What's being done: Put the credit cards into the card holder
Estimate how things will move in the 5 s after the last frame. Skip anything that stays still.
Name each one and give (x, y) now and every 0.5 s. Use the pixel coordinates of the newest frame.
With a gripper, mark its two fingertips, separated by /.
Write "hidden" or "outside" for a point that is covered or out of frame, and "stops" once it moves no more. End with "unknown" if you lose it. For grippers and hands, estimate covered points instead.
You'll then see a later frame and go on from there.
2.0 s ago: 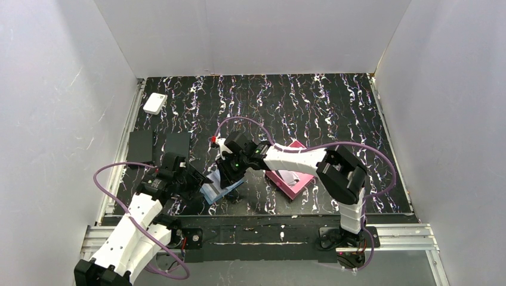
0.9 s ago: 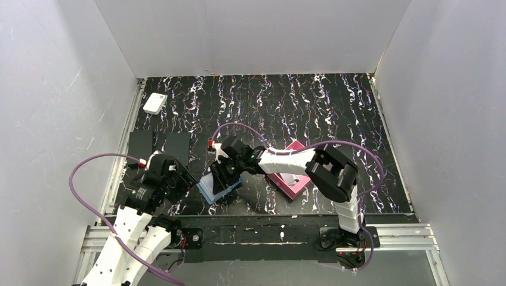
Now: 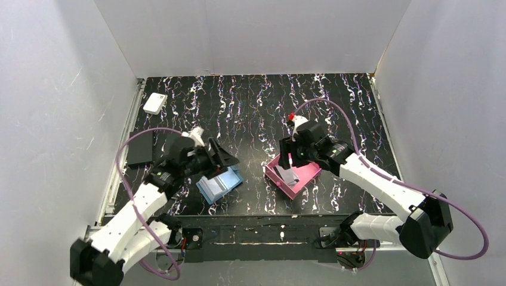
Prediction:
robot's left gripper: (229, 168)/(238, 161) (256, 157)/(266, 151) (266, 164)/(274, 160) (264, 169)/(272, 163) (263, 170)/(272, 165) (263, 171)/(272, 166) (263, 172)/(272, 167) (265, 172)/(273, 167) (265, 174)/(274, 169) stops
robot's right gripper: (279, 162)/(294, 158) (288, 162)/(298, 160) (286, 169)/(293, 167) (285, 173)/(292, 172) (283, 175)/(291, 173) (282, 175)/(288, 173) (283, 174)/(290, 172) (283, 176)/(289, 174) stops

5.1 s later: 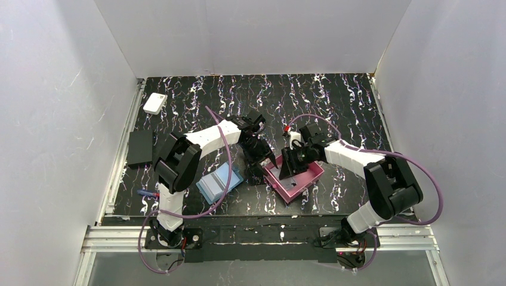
grey card with black stripe: (281, 174) (281, 174) (281, 179) (283, 180) (284, 180) (283, 174) (290, 149) (248, 161) (231, 171) (229, 179) (229, 182)
robot's left gripper: (269, 174)/(277, 169) (269, 174)/(277, 169) (269, 175)/(277, 170) (270, 175)/(278, 170) (270, 175)/(278, 170) (272, 174)/(280, 169) (258, 164)/(272, 155) (214, 174)/(223, 168) (215, 177)/(218, 175) (212, 184)/(214, 183) (212, 185)/(213, 184)
robot's right gripper: (280, 177)/(286, 176) (280, 178)/(287, 177) (276, 178)/(282, 177) (273, 178)/(276, 178) (274, 179)/(277, 179) (277, 180)/(278, 180) (289, 169)/(290, 169) (277, 144)/(277, 144) (236, 165)/(237, 165) (231, 174)/(231, 174) (232, 180)/(232, 180)

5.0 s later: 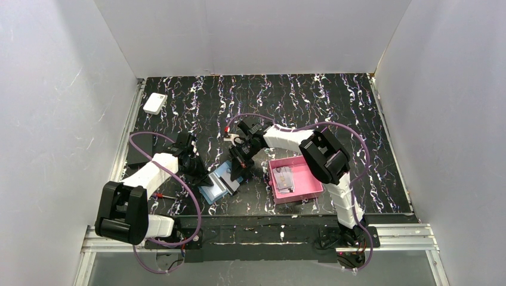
robot's left gripper: (212, 185)/(212, 185) (212, 185)/(212, 185) (211, 185)/(211, 185) (206, 188)/(208, 186) (201, 191)/(211, 185) (205, 194)/(209, 191) stops

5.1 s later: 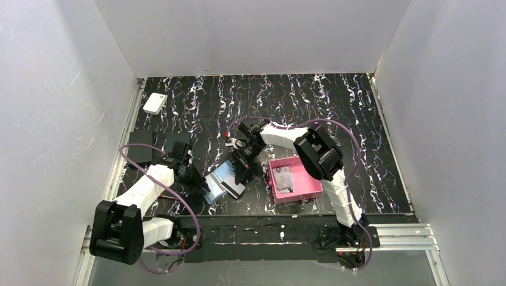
grey card with black stripe: (233, 186) (230, 184) (235, 185) (231, 179) (228, 172) (236, 182) (235, 183) (234, 183) (233, 185) stops
robot's left gripper: (206, 192)/(208, 191) (206, 192)/(208, 191) (206, 192)/(208, 191) (202, 180)/(209, 175) (209, 184)/(213, 181) (211, 185)/(213, 184) (209, 187)/(210, 187) stops
robot's right gripper: (236, 184)/(236, 184) (229, 180)/(229, 180) (238, 181)/(238, 181) (233, 174)/(233, 174) (232, 172)/(232, 172) (238, 179)/(238, 179) (235, 181)/(235, 181) (235, 180)/(235, 180) (235, 182)/(235, 182) (235, 183)/(235, 183) (231, 182)/(231, 182)

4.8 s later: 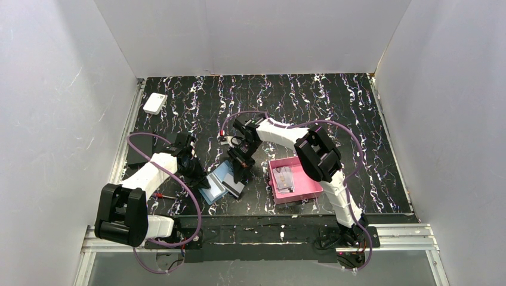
grey card with black stripe: (233, 186) (228, 186) (233, 186) (234, 185) (234, 185) (229, 185) (225, 186) (225, 181) (219, 171) stops
robot's left gripper: (208, 187)/(209, 187) (208, 187)/(209, 187) (208, 187)/(209, 187) (208, 187)/(209, 187) (208, 187)/(209, 187) (207, 189)/(208, 188) (207, 189)/(208, 189) (206, 189)/(208, 188) (194, 188)/(206, 179) (201, 195)/(205, 191) (203, 194)/(204, 193)
robot's right gripper: (235, 182)/(235, 182) (230, 182)/(230, 182) (236, 182)/(236, 182) (236, 181)/(236, 181) (236, 182)/(236, 182) (229, 184)/(229, 184) (223, 185)/(225, 186) (225, 179)/(225, 179) (217, 168)/(217, 168) stops

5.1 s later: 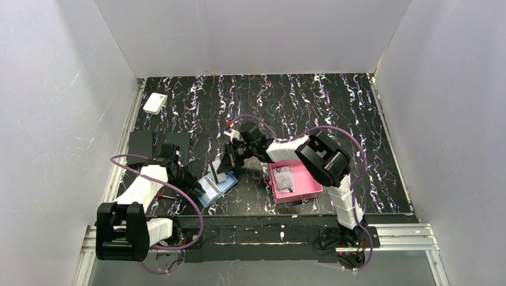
grey card with black stripe: (217, 171) (218, 174) (219, 178) (219, 179) (222, 183) (221, 184) (218, 182) stops
robot's right gripper: (217, 171)/(217, 171) (217, 176)/(217, 176) (219, 180)/(219, 180) (219, 181)/(219, 181) (222, 185)/(222, 185) (221, 186)/(221, 186) (217, 183)/(217, 183) (217, 182)/(217, 182) (216, 183)/(216, 183) (215, 182)/(217, 182) (216, 179)/(222, 178)

